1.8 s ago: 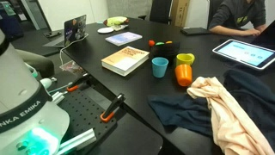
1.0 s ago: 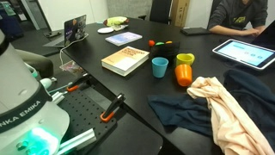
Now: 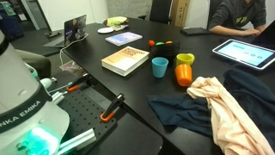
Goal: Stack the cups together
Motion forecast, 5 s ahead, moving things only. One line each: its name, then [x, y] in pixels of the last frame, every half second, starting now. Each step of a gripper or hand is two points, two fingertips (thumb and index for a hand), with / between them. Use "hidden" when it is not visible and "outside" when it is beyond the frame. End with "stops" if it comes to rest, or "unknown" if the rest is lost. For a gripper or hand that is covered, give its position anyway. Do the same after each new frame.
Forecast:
gripper: outside outside [166, 9]/[146, 4] [167, 36]/[148, 29] [171, 51]/[153, 44] [169, 60]/[152, 53] [166, 63]/[150, 57] [167, 66]/[150, 59] [173, 70]/[158, 64] [178, 72]/[164, 66] [168, 72]/[163, 69]

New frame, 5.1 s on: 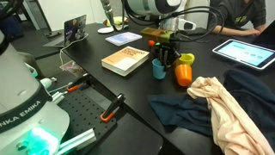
blue cup: [159, 68] [158, 67] [163, 59] [176, 49] [181, 49] [182, 55] [183, 59] stops
human hand on the right: [255, 30]/[259, 32] [250, 29]/[257, 31] stops
gripper: [166, 71]/[163, 70] [164, 67]/[163, 67] [170, 59]/[169, 58] [185, 46]/[184, 46] [188, 48]/[187, 48] [192, 47]/[191, 47] [197, 49]/[187, 47] [196, 49]/[177, 47] [187, 60]/[169, 58] [185, 63]/[168, 62] [187, 69]/[172, 68]

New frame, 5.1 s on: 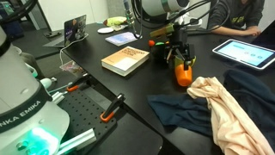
orange cup: [183, 75] [183, 75] [183, 75] [183, 75] [183, 76] [183, 76] [185, 77] [188, 78] [184, 75] [178, 69] [178, 58]
gripper: [186, 70]/[171, 69] [186, 66]/[173, 64] [189, 66]/[176, 64] [193, 65]/[179, 63] [190, 71]/[176, 69] [191, 72]/[176, 70] [196, 69]/[180, 69] [190, 75]/[183, 75] [188, 72]/[187, 72] [184, 70]/[183, 70] [186, 55]/[185, 55]

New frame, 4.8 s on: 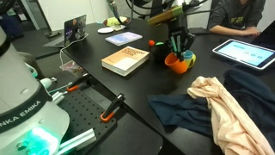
orange cup: [176, 63] [181, 51] [182, 49] [183, 47] [183, 47] [184, 52] [187, 56] stops
gripper: [182, 61]/[180, 61] [188, 48]/[187, 48] [193, 40]/[192, 41] [194, 41]/[192, 42] [190, 45]/[189, 45] [186, 47]/[185, 47] [194, 49]/[182, 48] [197, 43]/[180, 41] [197, 40]/[180, 37] [195, 43]/[180, 41] [200, 48]/[186, 46]

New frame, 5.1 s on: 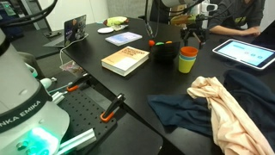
yellow-green cup: hidden hidden hidden [190, 60] [194, 60] [198, 56] [202, 52] [210, 44] [215, 31] [219, 20] [214, 19]
human hand on the left: [255, 31]/[260, 33] [246, 18]/[250, 18] [236, 5]/[239, 3] [235, 4]/[238, 1] [239, 2]/[243, 1] [239, 2]/[242, 0] [237, 2]/[241, 0] outside outside outside [254, 32]/[259, 34]
human hand on the right: [250, 30]/[257, 31] [248, 32]/[255, 33] [247, 34]/[252, 35] [247, 34]/[252, 36] [249, 34]/[254, 36] [248, 34]/[253, 36] [247, 34]/[252, 36] [247, 34]/[252, 36] [249, 34]/[254, 36] [250, 34]/[255, 36] [250, 31]/[257, 32]
gripper: [201, 49]/[187, 47] [202, 52]/[188, 50] [203, 55]/[188, 53] [201, 57]/[187, 55] [199, 60]/[188, 59] [202, 58]/[191, 57] [210, 49]/[198, 50] [219, 39]/[205, 42] [224, 25]/[209, 33] [226, 13]/[209, 23] [220, 15]/[204, 24]

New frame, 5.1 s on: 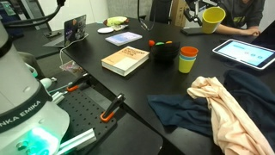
yellow-green cup: [213, 20] [207, 24] [204, 28] [201, 32] [198, 36] [195, 40] [195, 43] [194, 46] [191, 52] stops
gripper: [219, 15]/[203, 24] [213, 20]/[198, 27] [211, 26]/[196, 32] [207, 29]/[192, 34] [204, 34]/[190, 38] [201, 38]/[186, 42] [200, 41]/[186, 45] [201, 42]/[187, 46] [202, 39]/[185, 44] [206, 30]/[186, 34] [203, 19]/[181, 18]

